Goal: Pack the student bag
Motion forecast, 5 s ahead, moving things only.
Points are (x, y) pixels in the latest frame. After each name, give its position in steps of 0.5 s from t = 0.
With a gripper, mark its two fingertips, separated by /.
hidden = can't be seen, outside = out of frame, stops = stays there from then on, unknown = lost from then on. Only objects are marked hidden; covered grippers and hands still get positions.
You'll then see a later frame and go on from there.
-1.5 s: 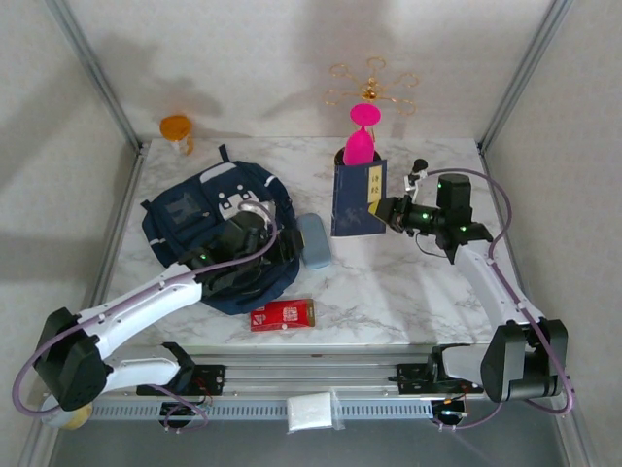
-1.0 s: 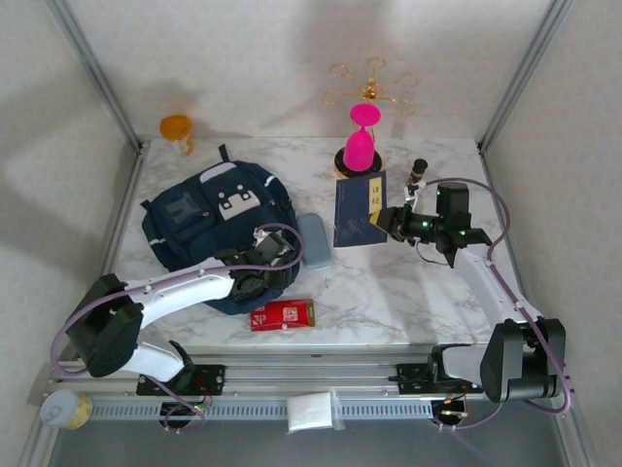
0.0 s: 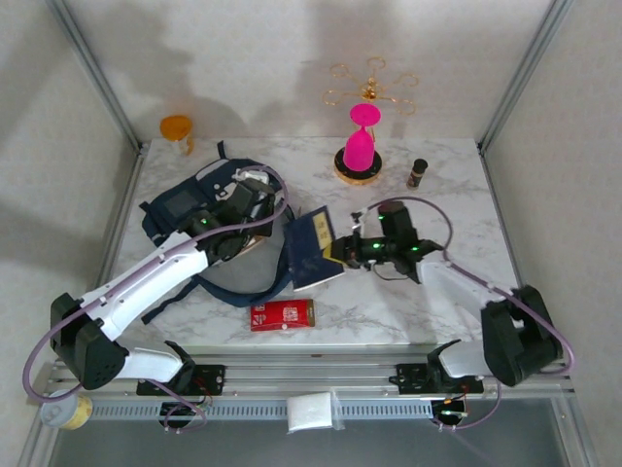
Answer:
navy blue backpack: (222, 230) (222, 230) (223, 230) (224, 230) (224, 230) (224, 230) (224, 230) (227, 228) (238, 225) (249, 222) (279, 214)
dark blue book with yellow label: (314, 248) (293, 245) (272, 241) (242, 231) (239, 232) (234, 224) (227, 216) hidden hidden hidden hidden
light blue glasses case: hidden hidden (314, 240) (316, 239) (316, 239) (316, 239) (316, 239) hidden hidden (330, 235) (359, 228)
robot's left gripper: (257, 207)/(257, 207) (250, 193)/(250, 193) (246, 191)/(247, 191) (243, 189)/(243, 189) (242, 190)/(242, 190) (246, 192)/(246, 192) (246, 197)/(246, 197) (249, 210)/(249, 210) (251, 216)/(251, 216) (293, 219)/(293, 219) (327, 206)/(337, 206)
robot's right gripper: (325, 255)/(326, 256) (255, 238)/(256, 239) (288, 245)/(290, 246) (248, 235)/(251, 236) (272, 246)/(284, 247) (261, 250)/(261, 250) (266, 250)/(272, 249) (275, 244)/(298, 243) (299, 219)/(299, 219) (324, 208)/(325, 208) (353, 200)/(357, 202)

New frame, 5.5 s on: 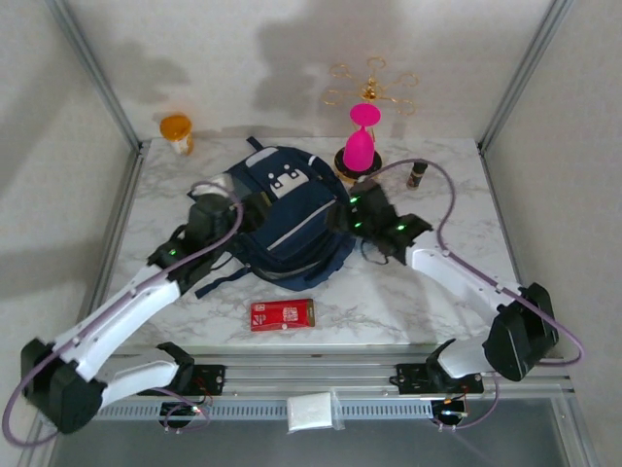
navy blue backpack: (279, 214) (278, 209) (286, 201) (286, 201) (286, 202) (286, 202) (286, 202) (286, 202) (286, 201) (279, 203) (276, 204)
light blue glasses case: (359, 228) (359, 228) (367, 203) (367, 203) (367, 203) (367, 203) (367, 203) (367, 203) (367, 203) (363, 214) (361, 218)
robot's left gripper: (242, 206)/(263, 198) (193, 252)/(210, 237) (207, 260)/(222, 244) (218, 260)/(232, 244) (222, 262)/(237, 246) (224, 264)/(240, 248) (227, 263)/(243, 247) (250, 258)/(257, 247) (253, 245)/(253, 245) (231, 241)/(236, 233) (257, 270)/(262, 254)
robot's right gripper: (333, 217)/(352, 220) (242, 296)/(264, 292) (288, 267)/(310, 266) (267, 277)/(282, 275) (271, 267)/(281, 266) (268, 263)/(281, 261) (273, 259)/(276, 258) (274, 263)/(275, 263) (282, 268)/(283, 268) (287, 276)/(288, 276) (285, 277)/(285, 277)

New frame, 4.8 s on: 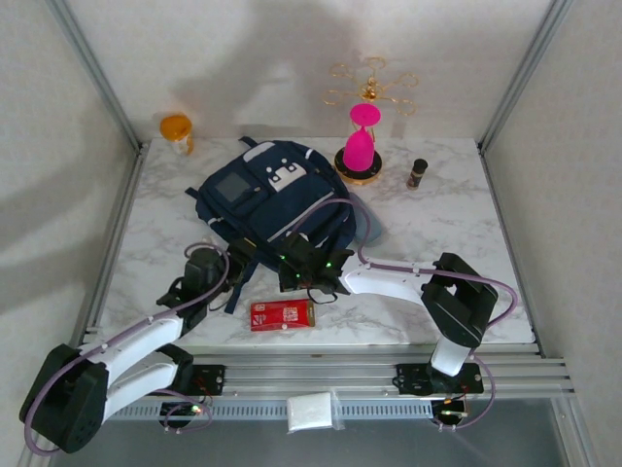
navy blue backpack: (276, 204) (276, 204) (267, 211) (260, 216) (260, 216) (257, 215) (252, 216) (250, 216) (245, 213) (239, 211) (234, 212)
light blue glasses case: (361, 218) (361, 218) (352, 230) (345, 237) stops
robot's left gripper: (245, 260)/(252, 245) (269, 262)/(271, 256) (226, 251)/(226, 251) (223, 258)/(232, 242) (256, 277)/(262, 263) (236, 263)/(236, 262) (191, 262)/(201, 246) (250, 280)/(258, 259) (239, 268)/(239, 267) (215, 265)/(215, 265) (212, 267)/(212, 266)
robot's right gripper: (285, 277)/(285, 277) (285, 277)/(286, 277) (307, 272)/(308, 272) (291, 275)/(291, 275) (291, 278)/(291, 277) (298, 270)/(298, 270) (287, 266)/(287, 266) (286, 266)/(286, 266) (293, 259)/(293, 259) (294, 240)/(295, 240) (293, 224)/(308, 221)

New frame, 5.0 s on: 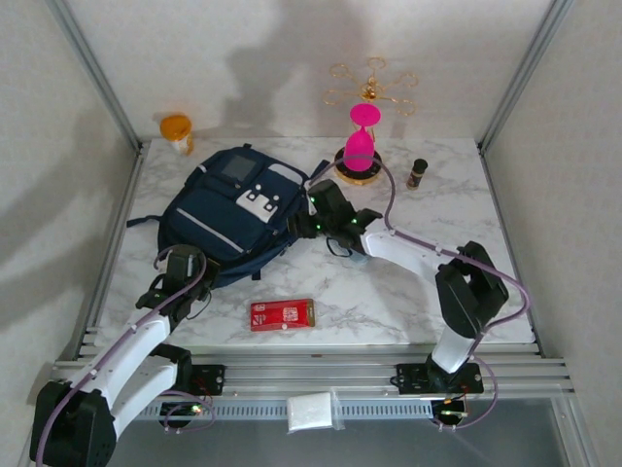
navy blue backpack: (234, 212) (236, 212) (239, 213) (244, 213) (255, 214) (266, 214) (267, 216) (268, 216) (270, 214) (274, 212) (277, 210)
light blue glasses case: (348, 238) (349, 239) (349, 241) (350, 241) hidden hidden hidden hidden hidden (367, 263) (368, 264)
robot's left gripper: (212, 267)/(212, 266) (213, 267)/(214, 266) (216, 266)/(217, 266) (230, 270)/(231, 269) (218, 260)/(231, 250) (274, 246)/(293, 239) (279, 242)/(292, 236) (284, 234)/(292, 230) (285, 227)/(285, 227) (260, 241)/(260, 241) (256, 238)/(257, 238)
robot's right gripper: (293, 224)/(308, 220) (280, 217)/(296, 221) (286, 213)/(286, 213) (304, 219)/(304, 219) (314, 228)/(314, 228) (310, 231)/(311, 232) (305, 233)/(305, 233) (308, 234)/(308, 235) (312, 229)/(312, 229) (325, 217)/(325, 217) (315, 215)/(325, 225)

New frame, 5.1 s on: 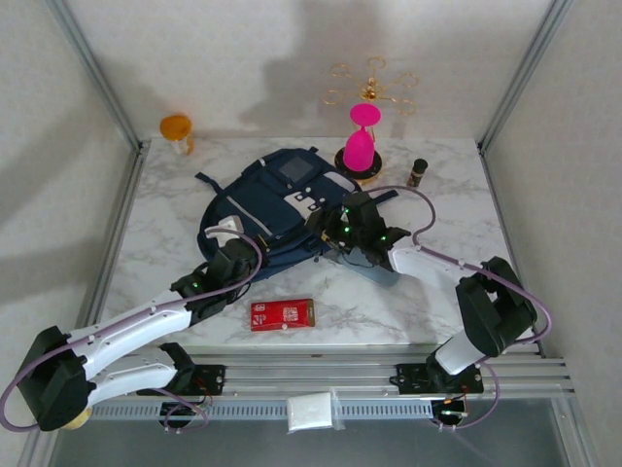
navy blue backpack: (277, 210) (278, 210) (274, 207) (269, 212) (279, 212) (290, 211) (295, 207) stops
robot's left gripper: (258, 238)/(258, 238) (259, 239)/(260, 239) (253, 243)/(253, 243) (239, 244)/(239, 244) (265, 238)/(272, 236) (295, 253)/(309, 253) (302, 247)/(321, 249) (311, 241)/(322, 243) (315, 236)/(315, 237) (301, 242)/(301, 242) (311, 245)/(323, 244)
robot's right gripper: (308, 224)/(322, 235) (282, 233)/(297, 249) (275, 232)/(275, 232) (290, 225)/(290, 225) (314, 222)/(314, 223) (318, 218)/(318, 218) (322, 209)/(322, 210) stops

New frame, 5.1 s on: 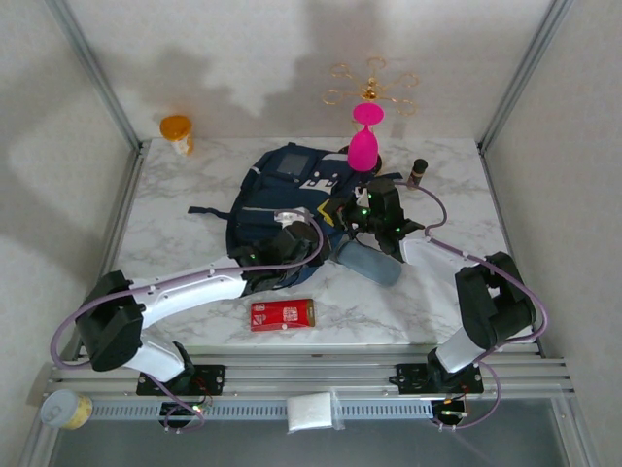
navy blue backpack: (295, 206) (295, 205) (295, 205) (288, 207) (262, 210) (254, 215) (252, 216) (259, 214) (271, 211) stops
robot's left gripper: (311, 243)/(324, 241) (315, 238)/(325, 236) (318, 234)/(319, 234) (292, 240)/(292, 240) (269, 254)/(269, 254) (296, 252)/(296, 252) (297, 251)/(297, 251) (277, 255)/(277, 255) (269, 262)/(270, 262) (276, 259)/(276, 259) (276, 258)/(276, 258)
robot's right gripper: (320, 210)/(320, 211) (320, 207)/(320, 208) (320, 205)/(320, 206) (311, 208)/(311, 209) (280, 209)/(280, 209) (296, 208)/(309, 217) (289, 228)/(297, 233) (311, 217)/(311, 218) (314, 211)/(325, 219) (290, 225)/(303, 237) (284, 232)/(290, 237)

